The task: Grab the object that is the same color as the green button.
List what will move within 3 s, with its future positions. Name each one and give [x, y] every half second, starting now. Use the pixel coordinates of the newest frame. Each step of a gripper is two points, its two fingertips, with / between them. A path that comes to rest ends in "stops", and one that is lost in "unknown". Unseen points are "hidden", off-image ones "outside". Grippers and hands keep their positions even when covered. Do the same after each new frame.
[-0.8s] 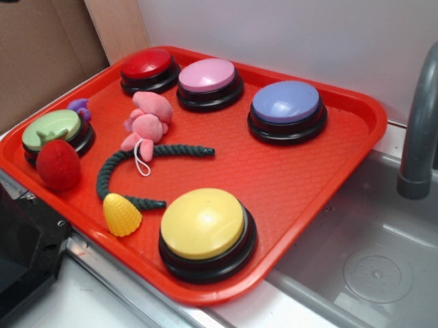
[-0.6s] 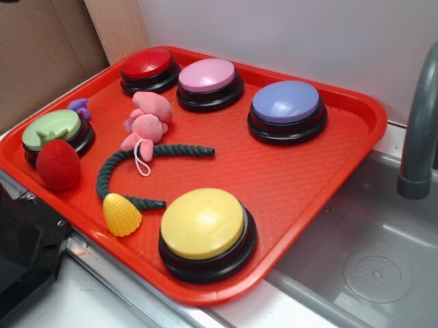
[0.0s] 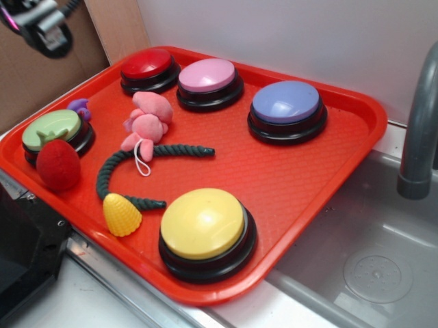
dark green rope: [142, 171] [142, 171] [142, 171] [142, 171] [151, 166] [153, 159] [148, 142]
pink plush toy: [149, 124] [149, 124] [149, 124] [150, 124] [162, 112] [166, 107] [166, 94]
robot's right gripper: [42, 35]/[69, 50] [113, 102]/[130, 130] [126, 125]/[133, 152] [125, 136]/[132, 164] [142, 135]/[150, 154] [153, 134]/[157, 144] [142, 122]/[148, 129]

